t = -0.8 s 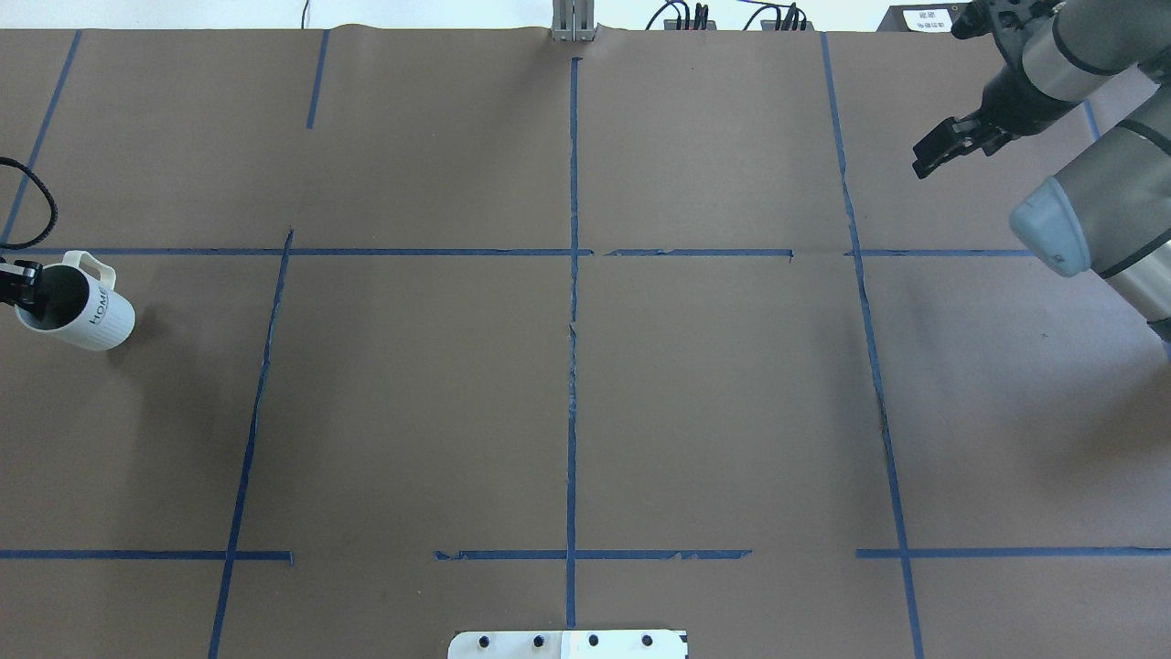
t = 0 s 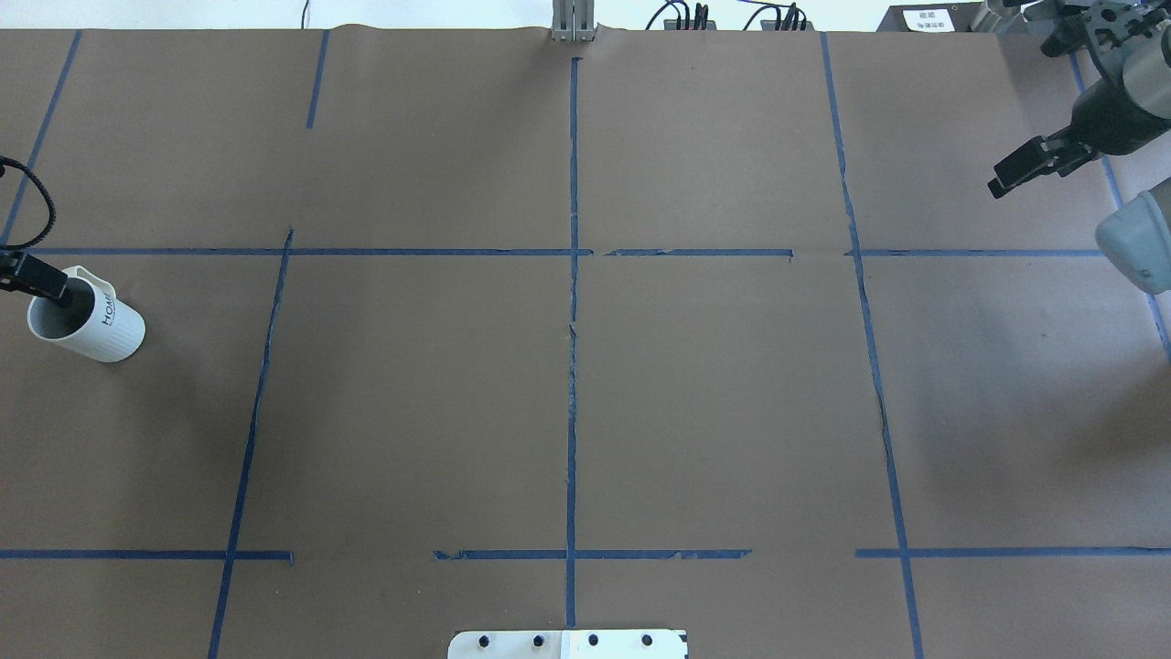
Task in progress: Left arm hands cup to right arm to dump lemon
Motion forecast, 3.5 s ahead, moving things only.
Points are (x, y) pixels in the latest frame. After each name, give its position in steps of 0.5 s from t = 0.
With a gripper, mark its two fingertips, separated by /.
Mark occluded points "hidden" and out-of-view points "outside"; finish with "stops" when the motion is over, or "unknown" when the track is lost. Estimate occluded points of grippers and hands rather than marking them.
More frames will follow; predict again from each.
robot's left gripper: outside/(65, 299) outside outside outside outside stops
robot's right gripper: (994, 190)/(1054, 169) (1134, 207)/outside outside outside outside outside stops

